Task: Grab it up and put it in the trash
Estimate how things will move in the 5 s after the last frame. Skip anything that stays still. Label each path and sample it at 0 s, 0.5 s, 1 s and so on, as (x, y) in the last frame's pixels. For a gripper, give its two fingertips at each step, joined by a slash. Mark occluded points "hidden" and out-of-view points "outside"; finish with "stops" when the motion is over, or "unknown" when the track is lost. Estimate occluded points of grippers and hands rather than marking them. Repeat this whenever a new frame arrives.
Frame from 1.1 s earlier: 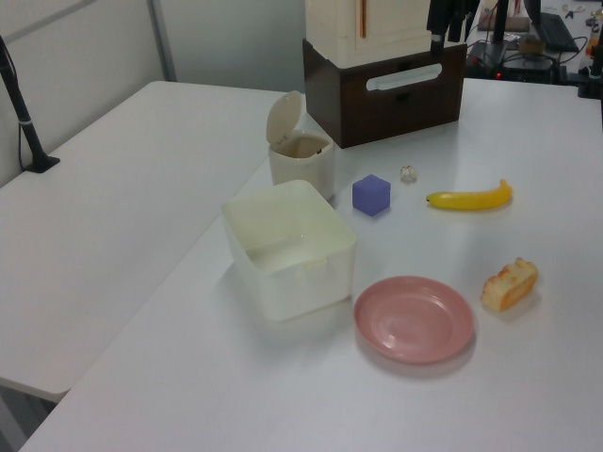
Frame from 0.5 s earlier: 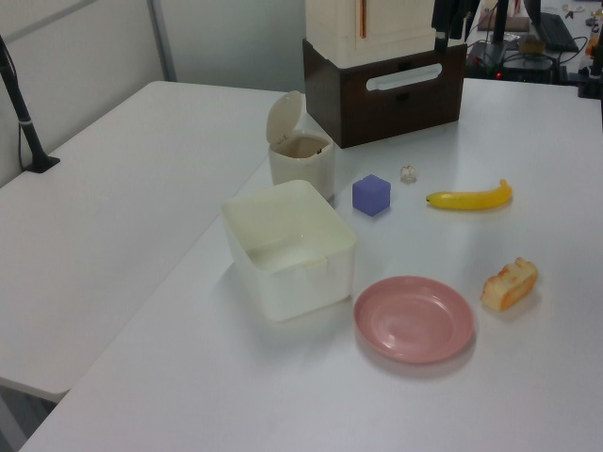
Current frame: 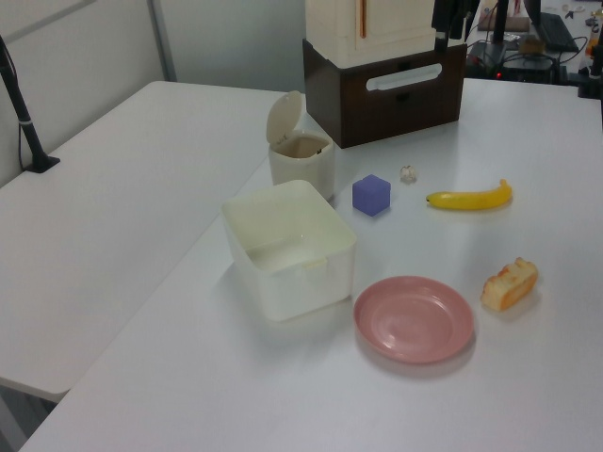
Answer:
crumpled white paper ball: (408, 173) (408, 173) (408, 173) (408, 173) (409, 173) (411, 174) (411, 174) (412, 173) (408, 164) (389, 107) (355, 55)
gripper: (455, 39)/(440, 52) (455, 40)/(440, 52) (452, 76)/(422, 87) (438, 103)/(413, 120) (422, 144)/(400, 165) (413, 149)/(392, 171) (422, 155)/(403, 179) (422, 162)/(409, 181) (417, 171)/(415, 174) (403, 99)/(400, 100) (356, 64)/(352, 63)

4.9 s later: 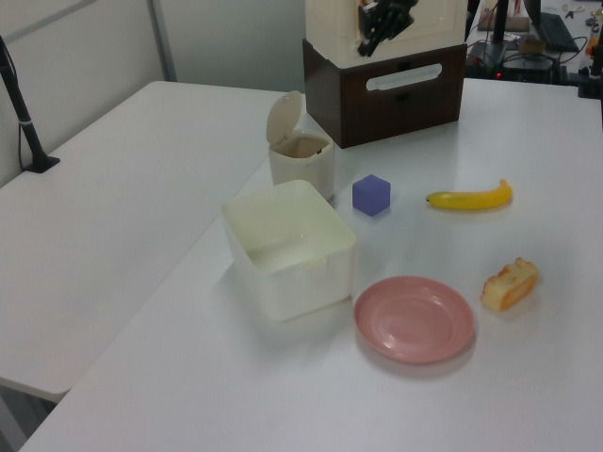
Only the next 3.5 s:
crumpled white paper ball: (363, 47) (327, 89) (312, 123) (311, 142) hidden hidden hidden hidden
gripper: (365, 56)/(361, 56) (333, 93)/(329, 93) (319, 121)/(314, 122) (327, 120)/(304, 123) (371, 105)/(341, 124) (460, 28)/(437, 41) (472, 31)/(452, 43) (456, 33)/(436, 45)

